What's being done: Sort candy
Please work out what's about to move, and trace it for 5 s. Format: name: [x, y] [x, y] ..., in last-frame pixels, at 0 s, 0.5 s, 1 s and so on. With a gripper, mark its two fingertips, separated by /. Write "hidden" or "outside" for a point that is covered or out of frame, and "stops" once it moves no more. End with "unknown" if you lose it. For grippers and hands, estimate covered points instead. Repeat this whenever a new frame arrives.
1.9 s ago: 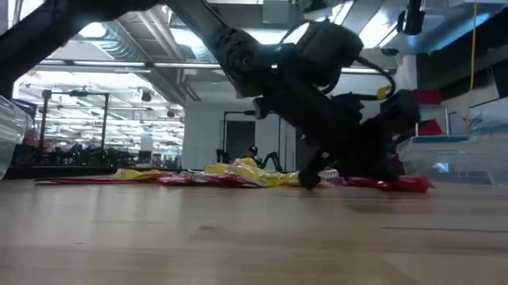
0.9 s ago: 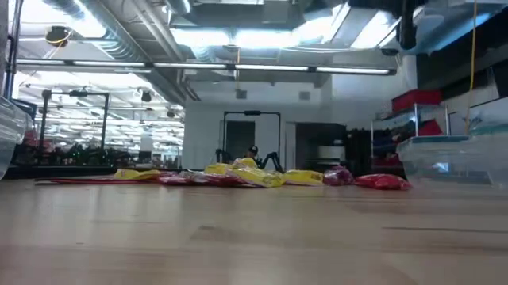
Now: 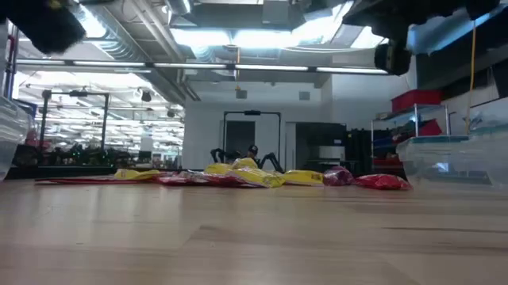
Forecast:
clear container with teal-rimmed lid: [4, 138] [99, 142] [184, 146] [130, 144] [92, 146] [119, 145] [202, 150] [221, 152] [211, 153] [218, 153] [215, 153]
left gripper: outside [127, 93]/[151, 95] [133, 97]/[149, 97] [151, 107]/[166, 108] [136, 90]/[143, 88] [115, 101]/[142, 100] [211, 95]/[222, 92] [222, 114]/[236, 113] [211, 120]/[227, 120] [214, 120]/[230, 120] [216, 120]/[232, 120]
right gripper: [341, 23]/[348, 19] [341, 23]/[348, 19] [302, 89]/[308, 82] [252, 112]/[258, 109] [312, 119]/[320, 115] [321, 108]/[330, 107] [357, 69]/[368, 70] [332, 137]/[345, 153] [290, 167]/[305, 185] [265, 143]/[279, 166] [290, 35]/[312, 54]

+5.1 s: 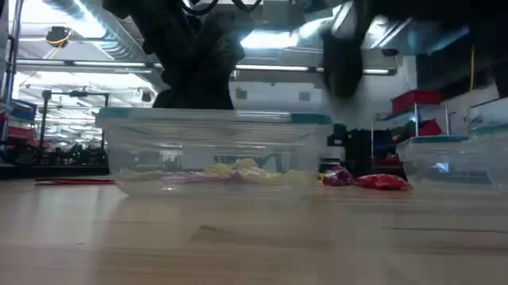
clear container with teal-rimmed lid: [214, 153] [223, 153] [238, 153] [256, 153] [260, 153] [259, 153] [253, 152] stops
yellow candy packet: [259, 177] [264, 177] [284, 178] [313, 180] [321, 180] stops
purple candy packet: [338, 176] [340, 176] [345, 176] [352, 176] stops
left gripper: [216, 120]/[232, 120] [223, 120]/[239, 120] [228, 121]/[244, 121] stops
right gripper: [298, 9]/[321, 28] [349, 98]/[362, 105] [327, 117]/[336, 121] [256, 92]/[264, 95] [327, 117]/[335, 120] [354, 145]/[359, 154] [326, 151]/[328, 165] [318, 149]/[321, 166] [336, 135]/[339, 157] [332, 131]/[337, 154] [328, 129]/[332, 155]

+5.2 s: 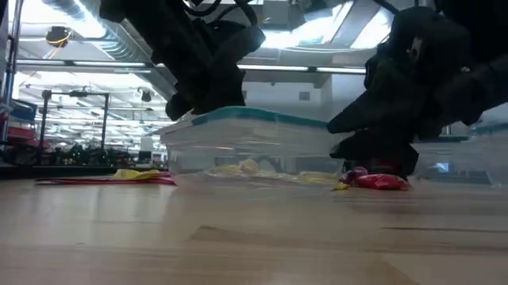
clear container with teal-rimmed lid: [253, 152] [258, 152] [265, 152] [273, 152] [269, 151] [236, 152] [248, 151] [252, 150] [252, 150] [226, 149] [210, 149]
left gripper: [229, 122]/[245, 122] [230, 122]/[246, 122] [234, 121]/[249, 121] [238, 120]/[254, 120] [231, 116]/[247, 116] [203, 107]/[219, 106] [225, 95]/[233, 91] [239, 100]/[248, 97] [248, 116]/[264, 116] [225, 116]/[241, 116] [212, 116]/[228, 116]
right gripper: [327, 127]/[329, 155] [326, 122]/[329, 153] [331, 69]/[346, 107] [342, 19]/[368, 59] [356, 95]/[364, 113] [335, 100]/[348, 118] [325, 43]/[340, 77] [332, 65]/[342, 98] [348, 139]/[351, 161] [304, 137]/[309, 164] [281, 146]/[286, 173]

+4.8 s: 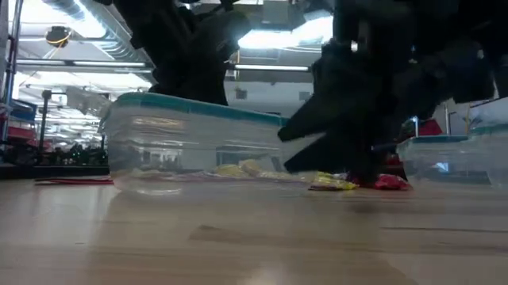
clear container with teal-rimmed lid: [210, 149] [210, 149] [208, 149] [206, 149] [208, 147] [196, 147] [185, 146] [173, 146] [168, 144] [203, 146] [209, 145]
left gripper: [212, 116]/[228, 116] [212, 116]/[228, 116] [212, 116]/[228, 116] [217, 111]/[233, 111] [210, 106]/[226, 106] [201, 106]/[217, 106] [192, 105]/[208, 105] [183, 105]/[198, 105] [189, 101]/[205, 101] [194, 105]/[210, 105] [194, 104]/[211, 104]
right gripper: [278, 135]/[284, 166] [285, 161]/[290, 183] [280, 152]/[285, 185] [291, 144]/[294, 175] [310, 129]/[310, 162] [302, 131]/[302, 160] [295, 132]/[295, 158] [287, 134]/[288, 156] [287, 124]/[288, 154] [286, 30]/[307, 67] [304, 73]/[320, 104]

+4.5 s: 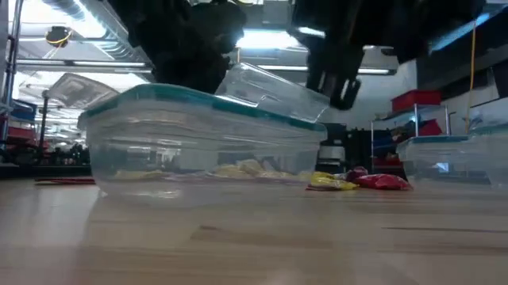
clear container with teal-rimmed lid: [203, 146] [209, 145] [215, 145] [215, 146] [234, 150] [237, 150] [226, 150] [203, 148] [194, 147] [194, 148] [198, 148]
left gripper: [194, 105]/[210, 105] [194, 104]/[211, 104] [194, 103]/[212, 103] [201, 103]/[220, 103] [222, 110]/[239, 110] [220, 111]/[236, 111] [216, 110]/[232, 110] stops
right gripper: [286, 30]/[307, 67] [304, 73]/[320, 104] [322, 115]/[332, 141] [336, 143]/[341, 164] [332, 117]/[335, 146] [360, 142]/[357, 147] [363, 158]/[357, 153] [322, 143]/[316, 157] [300, 132]/[296, 157] [291, 125]/[290, 156] [285, 117]/[285, 154]

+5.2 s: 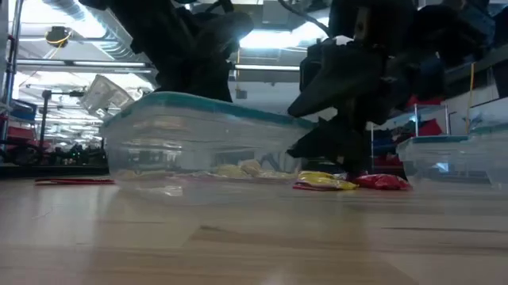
clear container with teal-rimmed lid: [206, 149] [216, 150] [224, 146] [227, 144] [225, 142] [218, 122] [228, 96] [219, 98] [207, 104] [195, 110] [187, 109]
left gripper: [217, 112]/[233, 112] [217, 112]/[233, 112] [208, 102]/[223, 102] [202, 97]/[218, 97] [197, 92]/[214, 92] outside outside outside outside [175, 40]/[183, 36] [174, 62]/[181, 55]
right gripper: [288, 112]/[287, 153] [302, 22]/[303, 47] [291, 1]/[301, 4] [287, 42]/[301, 48] [288, 82]/[305, 94] outside outside outside outside [218, 18]/[221, 24] [198, 24]/[206, 30]

